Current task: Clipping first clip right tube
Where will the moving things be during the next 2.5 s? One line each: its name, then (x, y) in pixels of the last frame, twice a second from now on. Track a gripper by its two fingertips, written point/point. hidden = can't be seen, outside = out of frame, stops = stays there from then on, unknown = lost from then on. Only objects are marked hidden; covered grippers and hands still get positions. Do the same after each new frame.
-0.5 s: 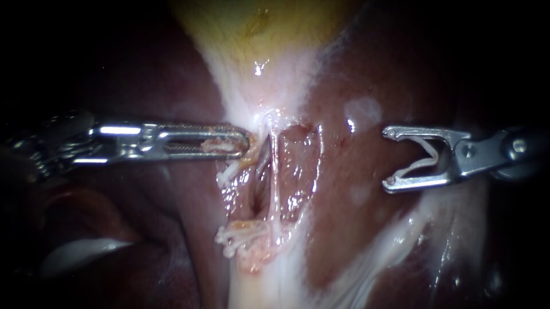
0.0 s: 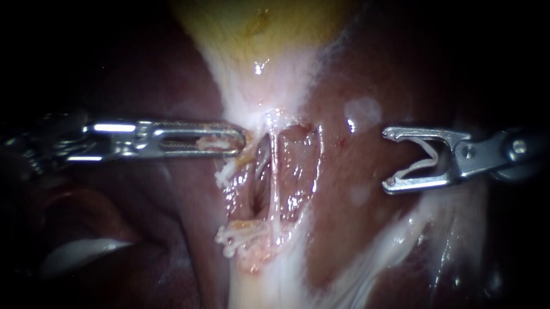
white surgical clip: (412, 160) (406, 164) (362, 188) (305, 201) (284, 201) (269, 203)
gallbladder neck with clipped stump: (249, 136) (223, 123) stops
left gripper: (244, 136)/(242, 147) (206, 106)/(205, 117) stops
right gripper: (384, 132)/(383, 187) (377, 138)/(376, 192) (333, 162)/(331, 214) (281, 179)/(274, 225) (262, 182)/(255, 225) (247, 185)/(242, 227)

